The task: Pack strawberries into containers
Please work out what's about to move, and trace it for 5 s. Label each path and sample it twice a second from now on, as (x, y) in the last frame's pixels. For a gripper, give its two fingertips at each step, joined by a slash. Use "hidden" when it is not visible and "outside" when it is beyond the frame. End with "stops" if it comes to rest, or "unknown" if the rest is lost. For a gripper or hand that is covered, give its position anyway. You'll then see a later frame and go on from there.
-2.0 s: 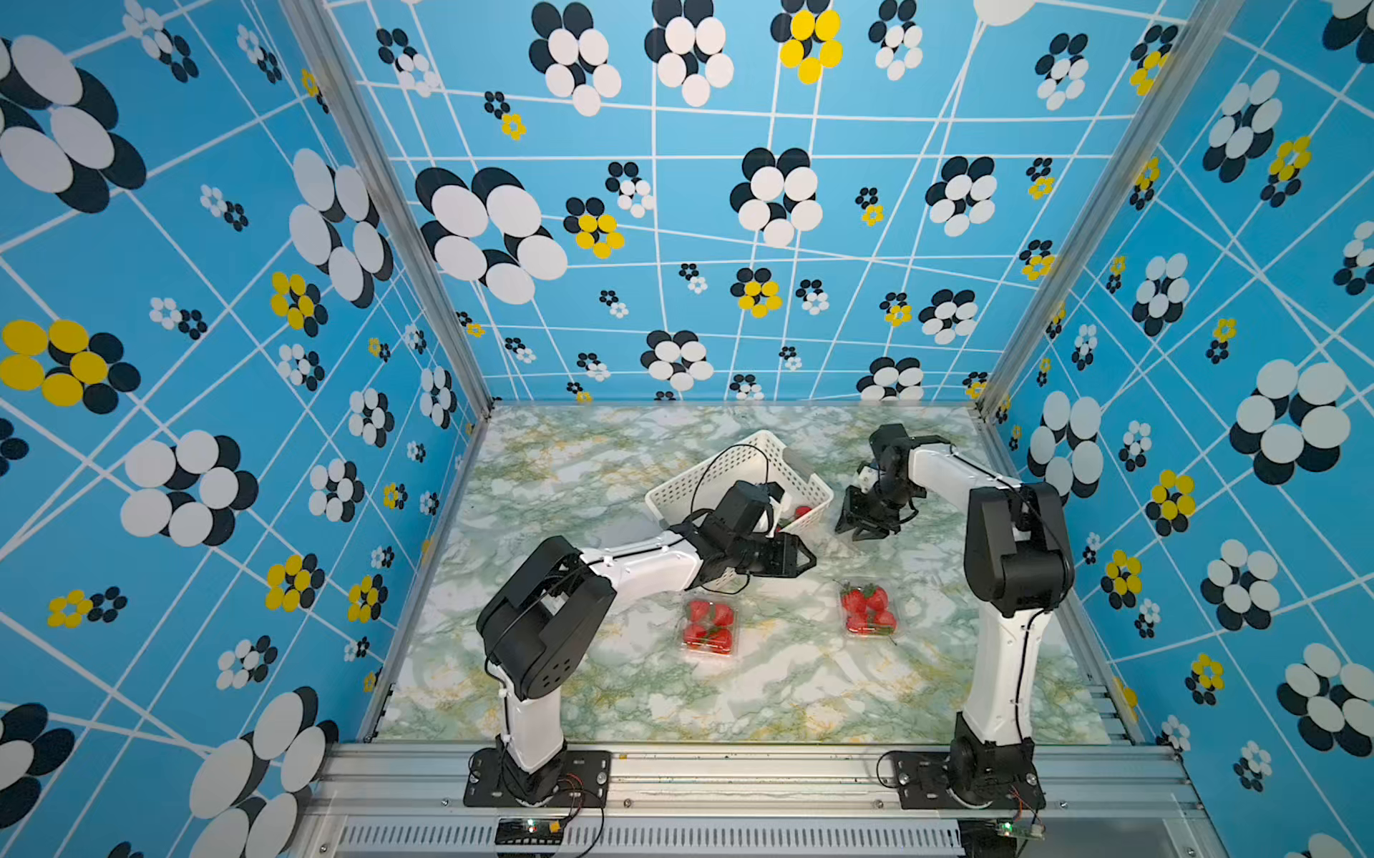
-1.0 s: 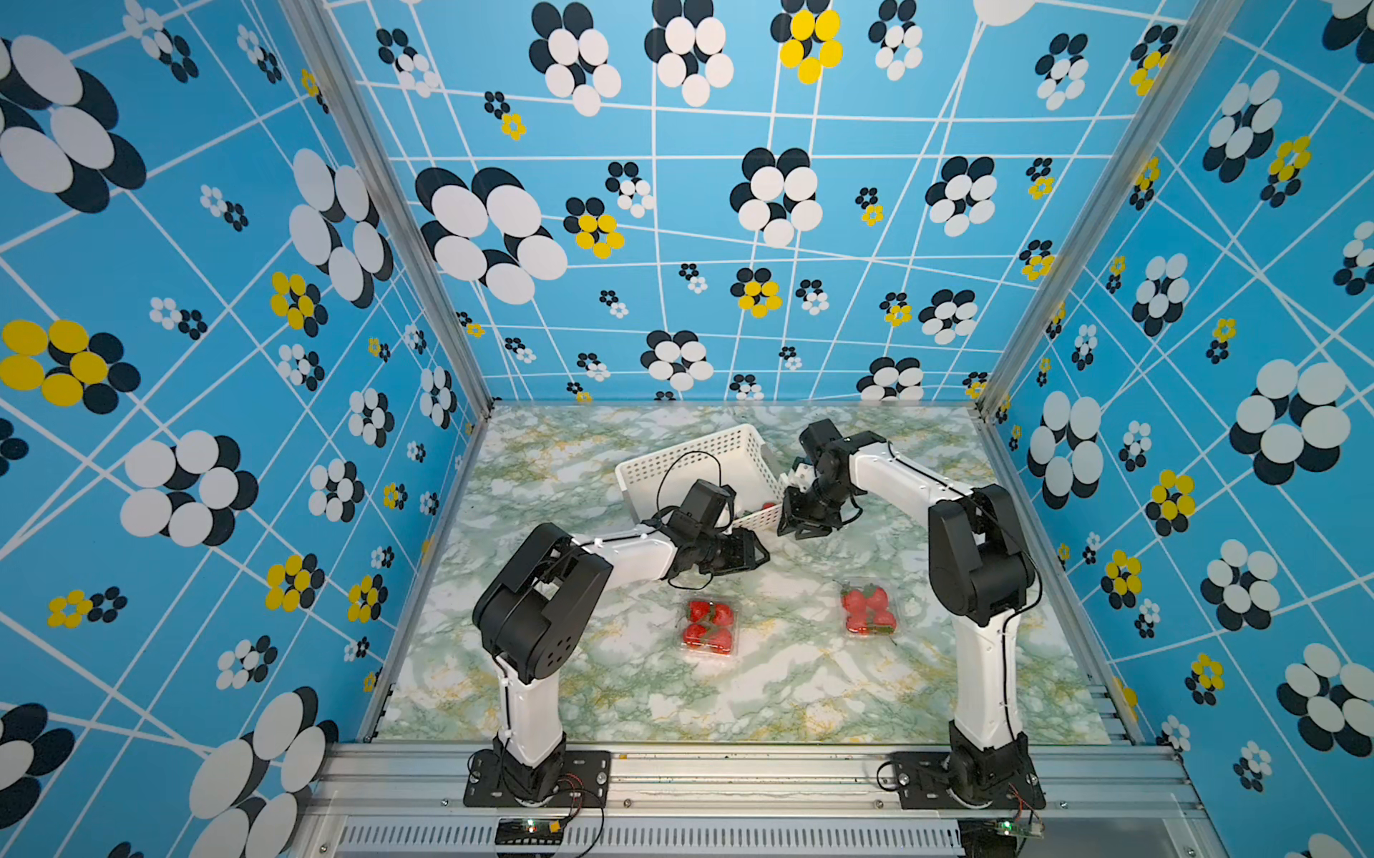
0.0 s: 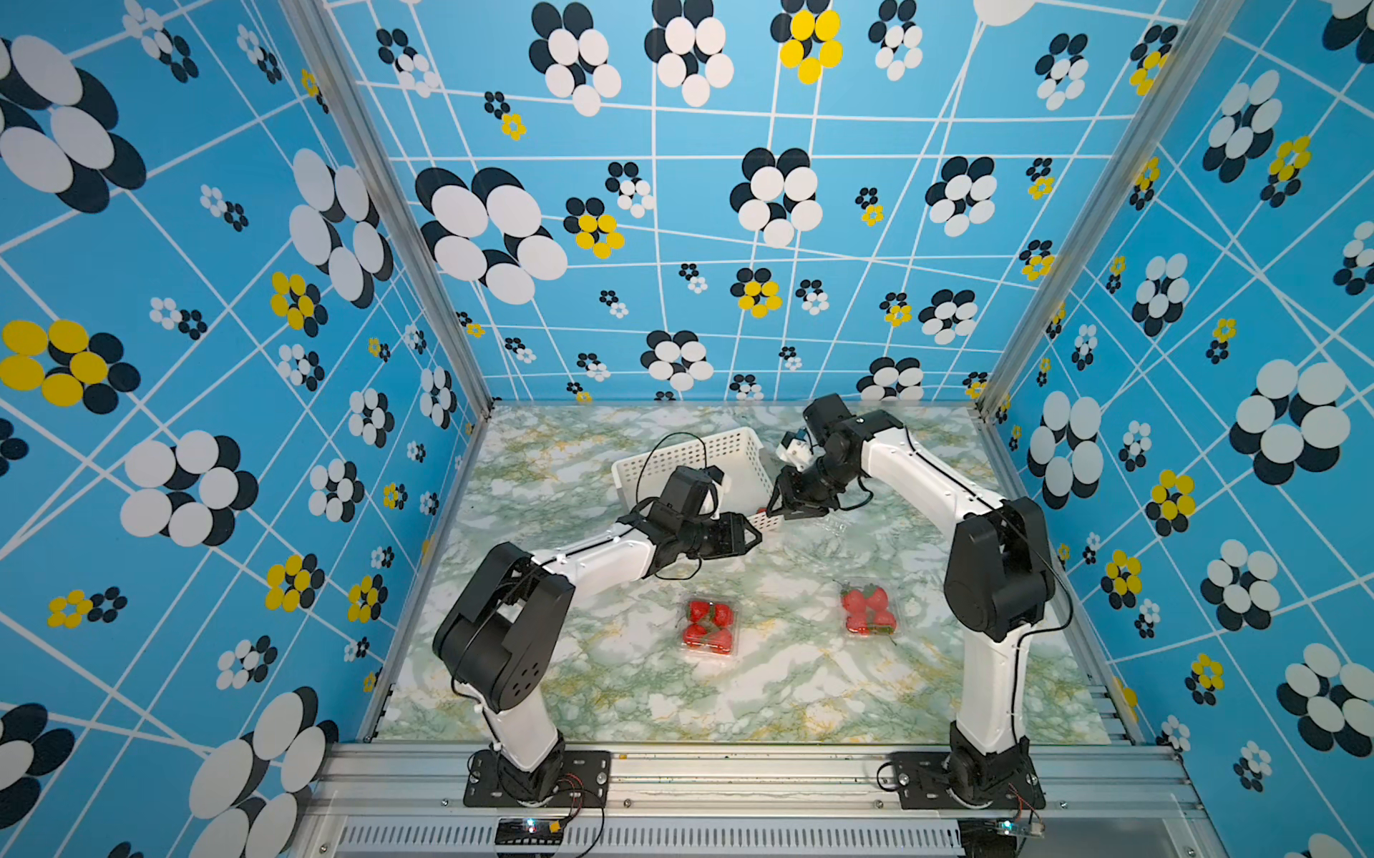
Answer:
red strawberry: hidden (728, 519) hidden hidden hidden hidden (754, 493) (816, 508) (810, 535) stops
robot's left gripper: (741, 541)/(761, 538) (699, 511)/(722, 505) (686, 523)/(709, 516) (684, 523)/(706, 515) (687, 522)/(708, 514) (688, 520)/(709, 512) (690, 521)/(711, 513) (740, 509)/(764, 505) (747, 511)/(772, 507) (746, 511)/(770, 508) (729, 517)/(754, 513)
robot's right gripper: (768, 514)/(784, 517) (738, 491)/(756, 490) (722, 515)/(745, 512) (721, 529)/(740, 527) (722, 539)/(743, 536) (725, 537)/(741, 535) (737, 485)/(754, 485) (821, 519)/(838, 524) (801, 532)/(816, 537) (798, 529)/(819, 537) (824, 505)/(849, 510)

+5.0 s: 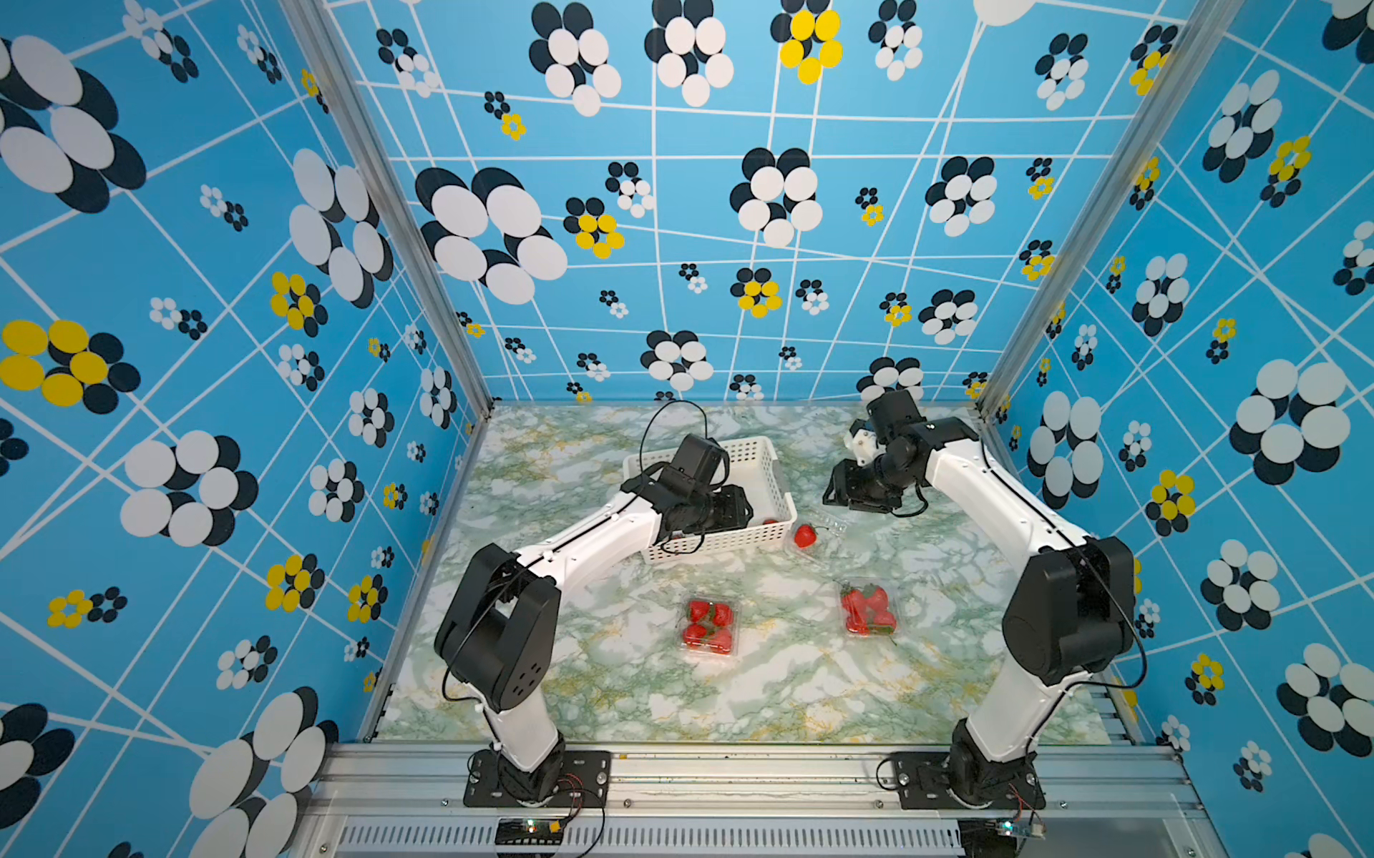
red strawberry: (771, 521) (771, 521) (773, 519) hidden hidden hidden (765, 519) (776, 505) (809, 491) (846, 532) (844, 541)
robot's left gripper: (727, 517)/(752, 513) (710, 522)/(735, 517) (711, 523)/(734, 518) (717, 519)/(741, 514) (719, 518)/(742, 512) (719, 518)/(742, 512) (719, 518)/(742, 512) (719, 517)/(741, 512) (730, 507)/(753, 502) (772, 507)/(797, 504) (780, 510)/(805, 508)
robot's right gripper: (824, 502)/(849, 507) (764, 498)/(785, 496) (764, 515)/(784, 510) (766, 529)/(786, 524) (770, 536)/(786, 531) (770, 535)/(785, 530) (758, 516)/(774, 514) (758, 494)/(774, 494) (801, 485)/(818, 486) (838, 526)/(855, 529) (837, 535)/(853, 538)

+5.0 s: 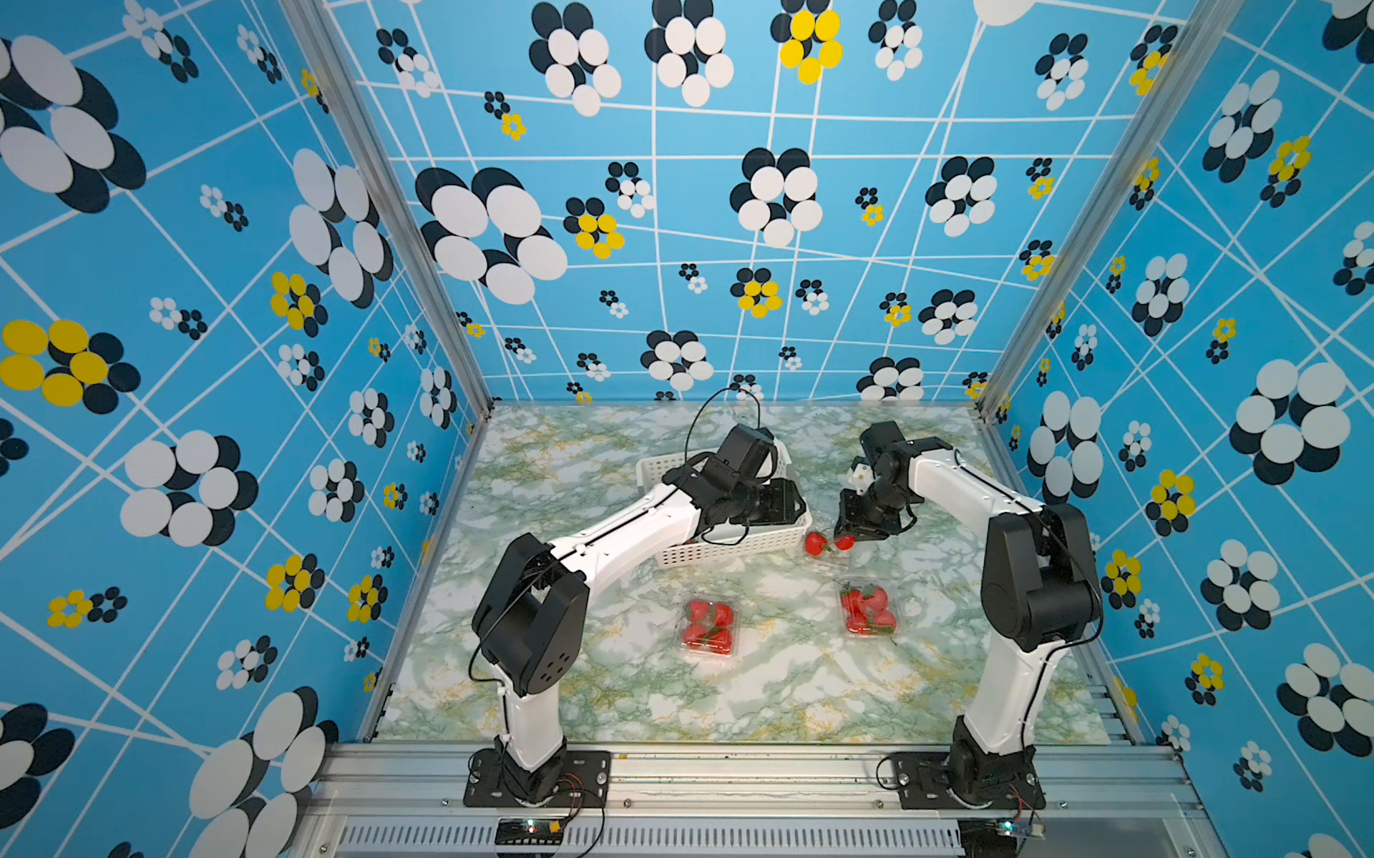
red strawberry: hidden hidden hidden hidden (691, 541) hidden hidden hidden (713, 530) (818, 515) (831, 534)
robot's left gripper: (780, 510)/(805, 508) (779, 512)/(805, 510) (776, 510)/(801, 508) (731, 507)/(757, 503) (673, 512)/(697, 504) (650, 524)/(673, 514) (641, 530)/(663, 520) (644, 531)/(666, 521) (645, 525)/(667, 515) (722, 508)/(747, 504) (742, 511)/(768, 508)
robot's right gripper: (837, 535)/(853, 538) (835, 541)/(855, 544) (839, 530)/(862, 534) (793, 497)/(816, 497) (727, 506)/(749, 504) (696, 525)/(719, 522) (685, 545)/(708, 542) (687, 557)/(704, 555) (704, 528)/(721, 526) (808, 509)/(827, 511) (823, 524)/(841, 529)

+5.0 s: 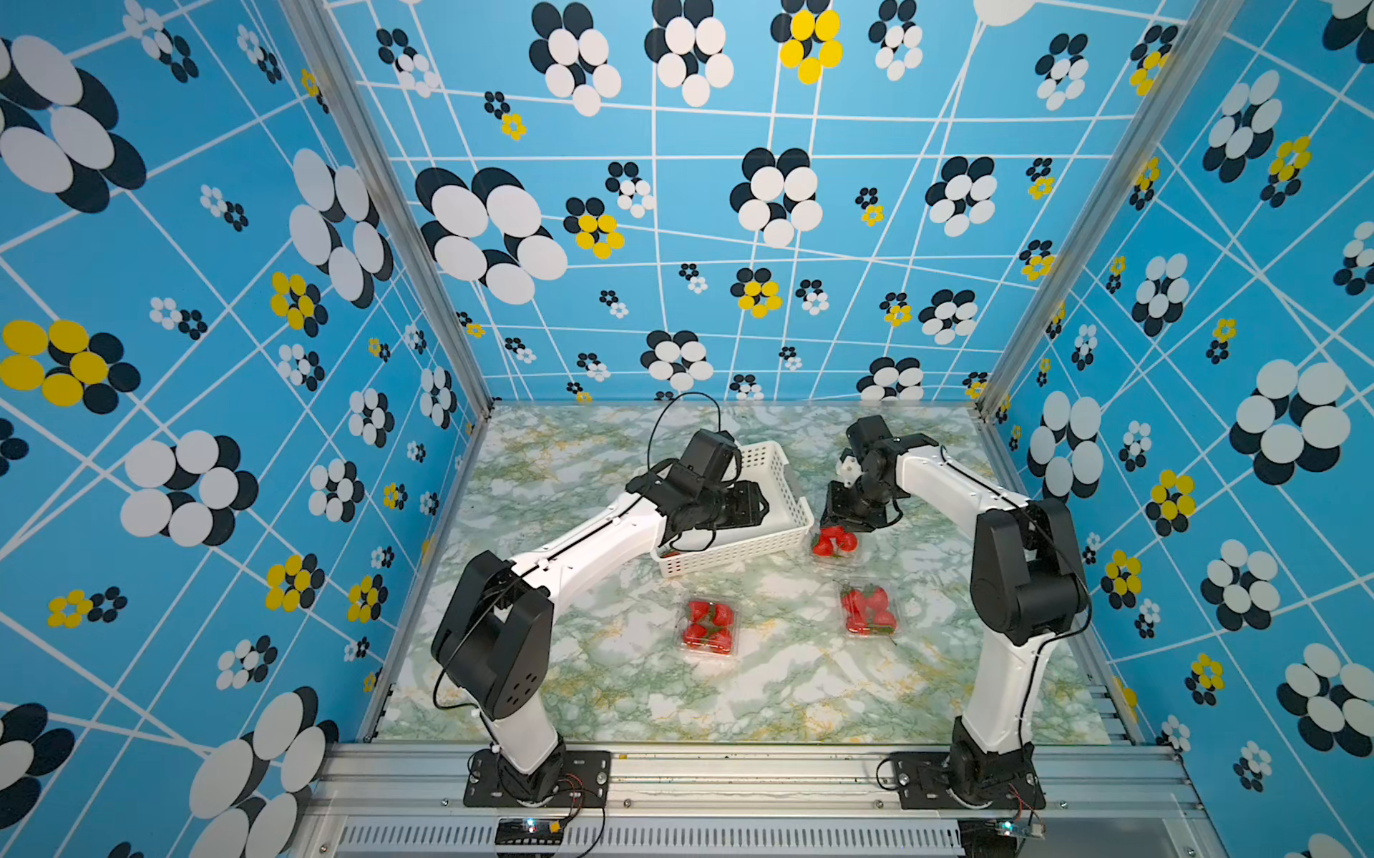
red strawberry: (670, 551) (670, 551) (670, 551) (670, 551) hidden hidden hidden (726, 508) (813, 517) (840, 535) (843, 538)
robot's left gripper: (742, 511)/(768, 508) (741, 512)/(767, 509) (712, 516)/(738, 511) (631, 537)/(657, 526) (631, 553)/(655, 540) (631, 553)/(655, 541) (630, 560)/(654, 547) (632, 556)/(656, 543) (719, 523)/(746, 518) (771, 557)/(798, 556) (773, 567)/(798, 566)
robot's right gripper: (823, 524)/(841, 529) (821, 521)/(843, 526) (834, 505)/(859, 508) (703, 515)/(726, 510) (672, 548)/(694, 542) (665, 565)/(687, 559) (673, 573)/(689, 568) (702, 519)/(719, 516) (807, 501)/(825, 503) (834, 542)/(852, 546) (836, 542)/(854, 546)

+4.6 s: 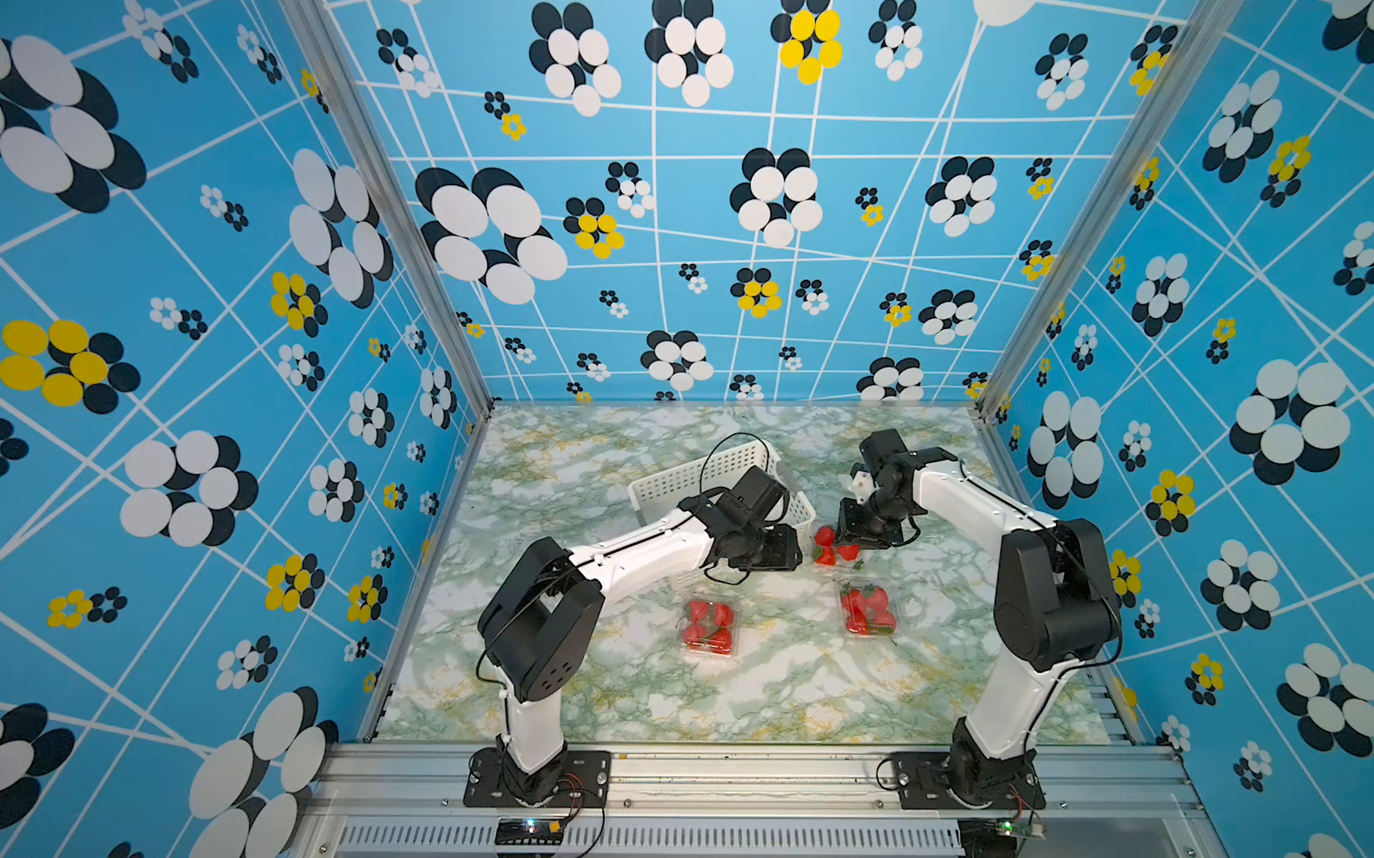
white perforated basket: (719, 511) (718, 508) (716, 504) (711, 498) (706, 491) stops
red strawberry: (848, 551) (848, 553) (847, 555) (847, 559) (848, 560) (848, 560) (848, 560) (848, 560) (845, 563) (840, 570) (832, 576)
robot's left gripper: (774, 560)/(801, 559) (772, 567)/(797, 565) (758, 570)/(783, 567) (748, 562)/(772, 558) (798, 572)/(823, 572) (808, 581)/(832, 579) (816, 579)/(839, 576) (817, 581)/(840, 577) (810, 574)/(831, 569) (801, 576)/(823, 571) (787, 568)/(811, 561)
robot's right gripper: (836, 543)/(854, 546) (836, 542)/(854, 546) (834, 546)/(855, 550) (838, 537)/(862, 540) (860, 478)/(882, 486) (847, 471)/(867, 481) (856, 470)/(875, 479) (848, 477)/(865, 486) (849, 492)/(859, 497) (855, 513)/(858, 515) (858, 532)/(859, 533)

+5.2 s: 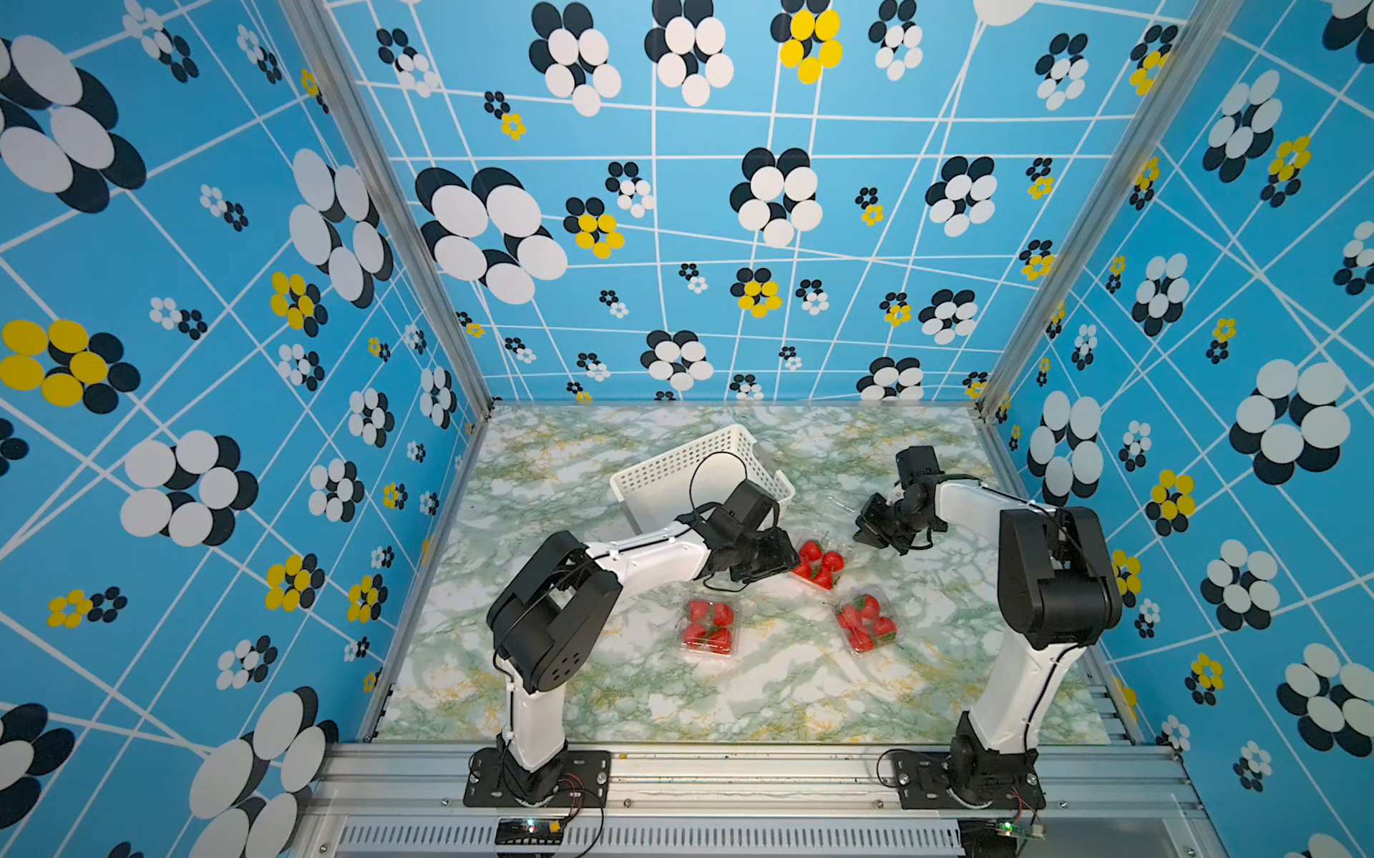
red strawberry: (824, 579) (790, 575) (792, 579) (792, 579) (792, 579) (792, 579) (795, 577) (794, 575) stops
red strawberry: (833, 562) (803, 558) stops
clear plastic clamshell: (818, 564) (788, 562) stops
robot's right gripper: (856, 538)/(856, 538) (836, 533)/(837, 534) (840, 541)/(850, 551) (846, 499)/(856, 502) (834, 508)/(845, 509) (836, 507)/(847, 508) (846, 503)/(857, 504) (837, 509)/(848, 511) (836, 510)/(846, 514) (833, 508)/(841, 513) (825, 511)/(833, 517)

